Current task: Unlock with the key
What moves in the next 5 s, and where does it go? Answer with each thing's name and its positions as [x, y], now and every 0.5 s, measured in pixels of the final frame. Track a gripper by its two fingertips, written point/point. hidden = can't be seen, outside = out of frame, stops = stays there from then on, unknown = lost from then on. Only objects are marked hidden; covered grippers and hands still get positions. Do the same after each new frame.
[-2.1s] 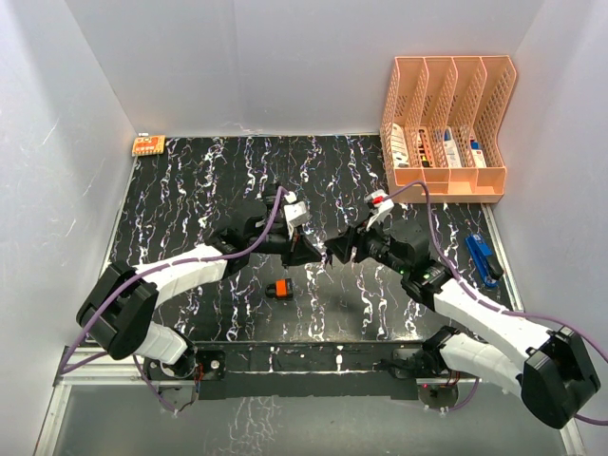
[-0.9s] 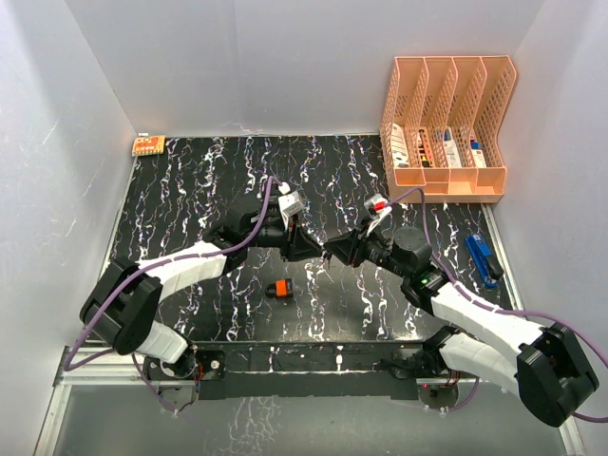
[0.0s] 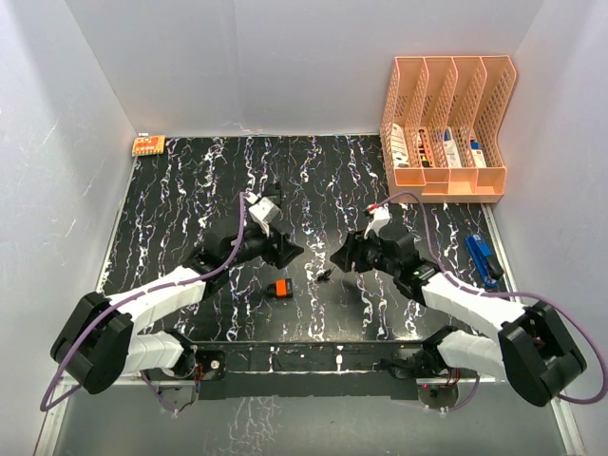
black-headed keys on a ring: [325, 275] [320, 274] [322, 268] [324, 262] [326, 257] [324, 251] [321, 244] [318, 244] stops
left gripper: [291, 237]/[304, 250] [280, 233]/[295, 247] [278, 236]/[293, 249] [276, 239]/[292, 251] [276, 243]/[292, 255] [286, 248]/[299, 260] [296, 252]/[306, 264] [301, 250]/[309, 261] [309, 252]/[314, 263] [313, 255]/[317, 265] [315, 251]/[319, 261]
right gripper: [331, 258]/[345, 272] [316, 268]/[320, 280] [319, 262]/[323, 272] [323, 256]/[326, 265] [324, 249]/[327, 255] [322, 247]/[325, 252] [321, 244]/[323, 248] [318, 245]/[320, 248] stops

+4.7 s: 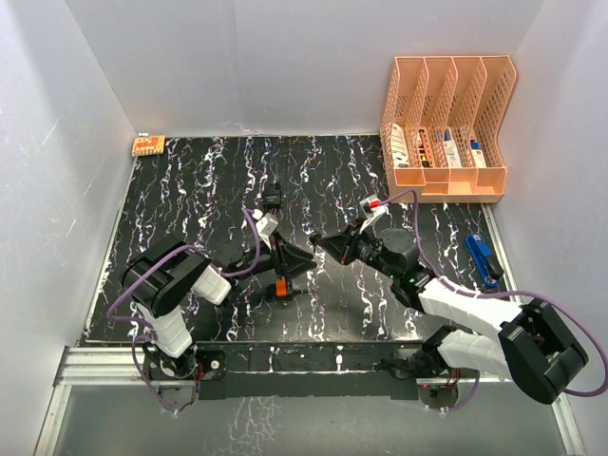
black-headed keys on a ring: [314, 241] [316, 242] [318, 243] [324, 234] [324, 237] [314, 259] [310, 265] stops
left gripper: [313, 256]/[317, 265] [316, 250]/[320, 258] [318, 249]/[319, 254] [324, 240]/[324, 242] [322, 241]/[322, 244] [309, 263]/[307, 266] stops
right gripper: [316, 240]/[318, 244] [318, 243]/[319, 246] [319, 246]/[320, 249] [326, 241]/[336, 255] [336, 236]/[352, 258] [342, 235]/[356, 255] [327, 249]/[345, 266] [314, 262]/[334, 276] [311, 266]/[330, 280] stops

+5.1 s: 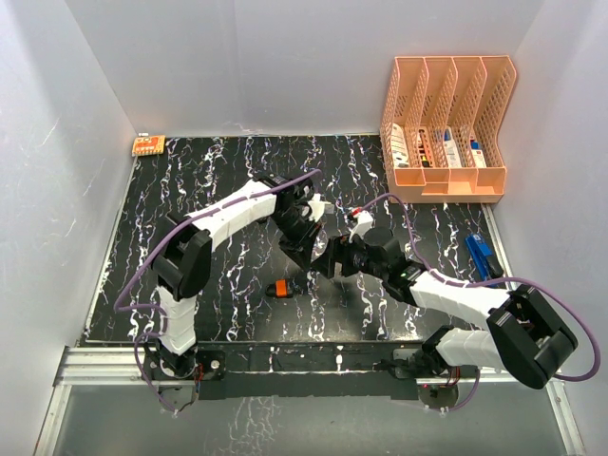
black-headed keys on a ring: [313, 267] [315, 271] [317, 269] [323, 255] [329, 245] [331, 251] [332, 251] [332, 252] [333, 252] [336, 249] [340, 247]
left gripper: [310, 268]/[307, 271] [309, 271]/[306, 274] [312, 269]/[310, 272] [320, 259]/[318, 262] [326, 251]/[325, 254] [327, 254]/[326, 257] [328, 255]/[327, 258] [330, 256]/[329, 258] [329, 252]/[329, 257] [306, 239]/[314, 254] [280, 238]/[290, 266]
right gripper: [311, 265]/[329, 277] [319, 252]/[335, 267] [329, 239]/[344, 260] [329, 240]/[349, 260] [328, 241]/[353, 260] [325, 244]/[348, 260] [326, 243]/[341, 255] [327, 241]/[335, 250] [326, 241]/[329, 246] [331, 239]/[334, 242] [337, 236]/[339, 239]

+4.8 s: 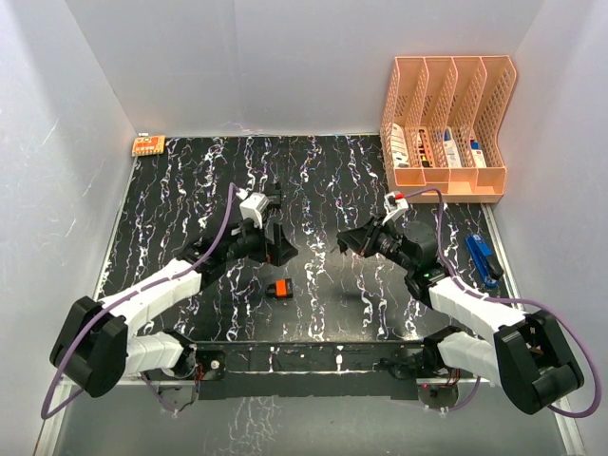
left gripper: [282, 228]/[298, 253] [279, 251]/[289, 281] [285, 263]/[294, 294] [289, 268]/[298, 299] [291, 271]/[297, 301] [298, 272]/[297, 301] [302, 272]/[293, 302] [302, 272]/[294, 299] [302, 278]/[295, 303] [306, 278]/[300, 298] [320, 276]/[314, 291]

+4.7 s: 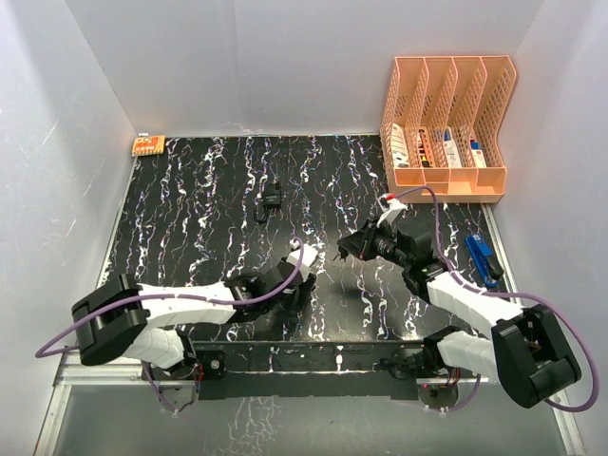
black-headed keys on a ring: [341, 253] [340, 252] [339, 249] [336, 247] [335, 244] [339, 245] [334, 245] [333, 257] [330, 260] [328, 262] [327, 264]
orange and black padlock: hidden hidden hidden hidden hidden [307, 280] [310, 268] [307, 272] [307, 275] stops
left gripper: [314, 276]/[309, 294] [325, 276]/[319, 287] [322, 274]/[323, 281] [321, 273]/[324, 279] [320, 273]/[323, 280] [306, 276]/[313, 286] [304, 264]/[313, 276] [300, 266]/[310, 279] [301, 268]/[310, 283] stops
right gripper: [337, 241]/[339, 245] [336, 242]/[338, 246] [334, 240]/[336, 244] [330, 237]/[332, 241] [330, 234]/[332, 237] [334, 234]/[336, 237] [329, 234]/[331, 237] [329, 246]/[331, 249] [327, 248]/[329, 252] [325, 251]/[327, 254] [324, 253]/[326, 257]

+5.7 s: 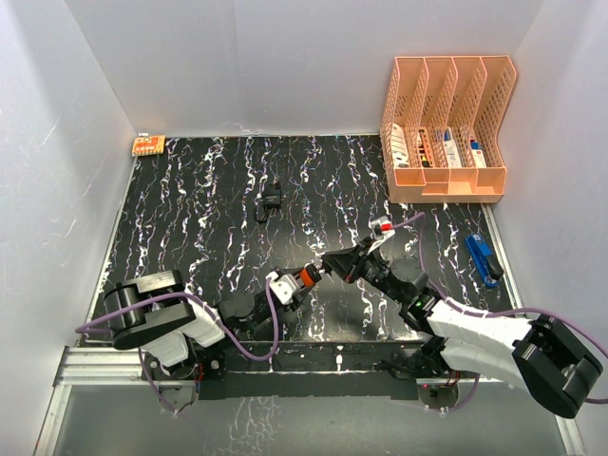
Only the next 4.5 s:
black-headed keys on a ring: [326, 267] [325, 265] [324, 261] [322, 258] [323, 258] [322, 258] [323, 259] [322, 258] [323, 255] [326, 251]
left gripper: [299, 271]/[310, 285] [303, 268]/[313, 282] [304, 264]/[315, 278] [304, 262]/[315, 276] [306, 262]/[316, 276] [310, 262]/[320, 276] [312, 263]/[322, 276] [312, 263]/[321, 276] [313, 260]/[323, 273] [316, 255]/[326, 267]
right gripper: [322, 256]/[324, 260] [323, 254]/[325, 258] [321, 251]/[323, 255] [319, 249]/[321, 253] [319, 249]/[321, 253] [317, 249]/[319, 253] [318, 251]/[320, 255] [318, 250]/[320, 254] [319, 248]/[321, 251] [321, 243]/[323, 247]

